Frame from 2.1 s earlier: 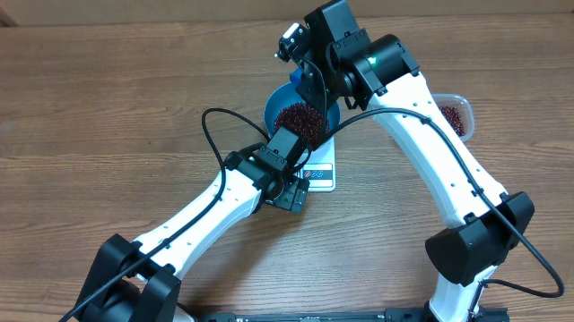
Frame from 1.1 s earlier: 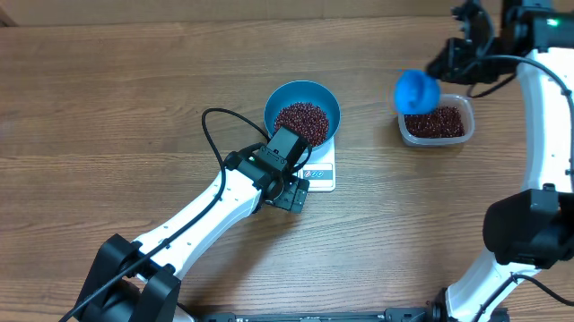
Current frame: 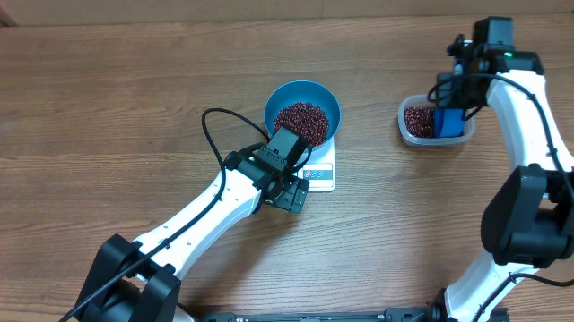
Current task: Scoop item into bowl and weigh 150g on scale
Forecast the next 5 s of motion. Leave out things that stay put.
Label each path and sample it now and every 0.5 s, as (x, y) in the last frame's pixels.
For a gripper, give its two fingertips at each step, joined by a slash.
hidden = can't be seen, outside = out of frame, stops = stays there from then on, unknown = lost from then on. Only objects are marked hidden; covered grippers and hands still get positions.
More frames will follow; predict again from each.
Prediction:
blue plastic scoop: (449, 119) (432, 121) (441, 115) (432, 101) (396, 79) (347, 80) (309, 94) (321, 100) (318, 105) (321, 99) (318, 99)
robot's right gripper: (441, 99)/(441, 99) (426, 103)/(426, 103) (451, 106)/(451, 106) (462, 92)/(462, 92) (436, 57)/(436, 57) (343, 73)/(343, 73) (313, 84)/(313, 84) (316, 82)/(316, 81) stops

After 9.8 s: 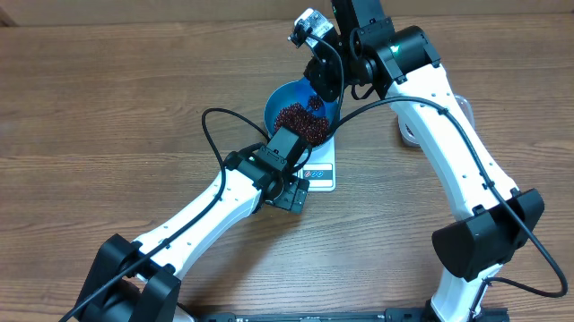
blue plastic scoop: (317, 97) (317, 96) (317, 95) (318, 95) (318, 96) (316, 94) (317, 98) (316, 97) (312, 92) (321, 83) (380, 89)
robot's right gripper: (311, 75)/(311, 75) (311, 75)/(311, 75) (310, 73)/(310, 73) (312, 76)/(312, 76) (314, 73)/(314, 73) (311, 73)/(311, 73) (311, 77)/(311, 77) (310, 75)/(310, 75) (309, 71)/(309, 71) (325, 59)/(325, 59) (399, 55)/(399, 55)

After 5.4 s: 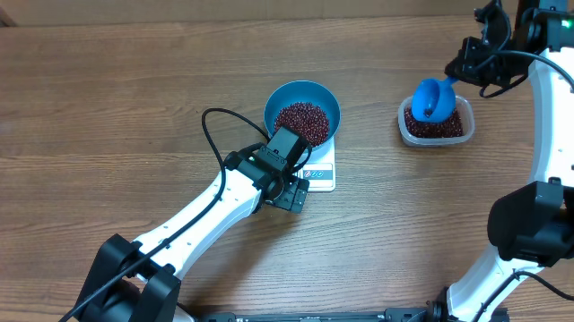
blue plastic scoop: (435, 98) (447, 102) (439, 117) (440, 117) (443, 118) (445, 119) stops
robot's right gripper: (450, 72)/(450, 72) (457, 86)/(457, 86) (444, 95)/(445, 96) (441, 93)/(461, 97) (444, 96)/(486, 103) (447, 119)/(492, 131) (459, 116)/(503, 131) (427, 104)/(464, 124) (428, 90)/(463, 110) stops

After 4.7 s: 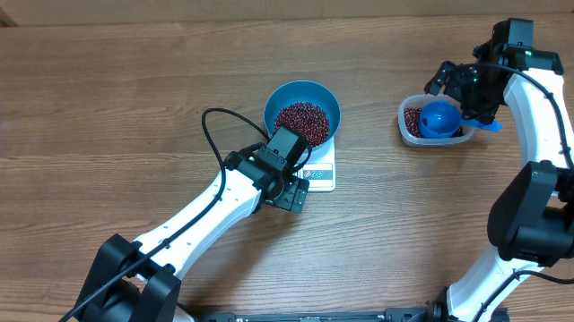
robot's right gripper: (427, 90)/(463, 110) (427, 90)/(463, 110) (427, 90)/(463, 110) (427, 90)/(463, 110) (427, 90)/(463, 110) (427, 90)/(463, 110) (426, 88)/(462, 107) (451, 54)/(499, 71) (438, 98)/(484, 114) (408, 182)/(448, 198) (407, 190)/(445, 203)

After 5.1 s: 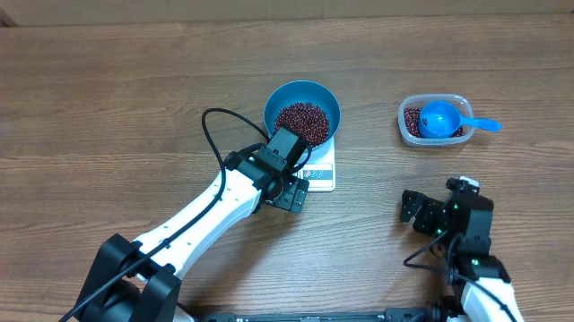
robot's right gripper: (406, 194)/(444, 206) (411, 182)/(449, 192) (409, 193)/(447, 203) (419, 181)/(459, 188) (427, 176)/(472, 179) stops

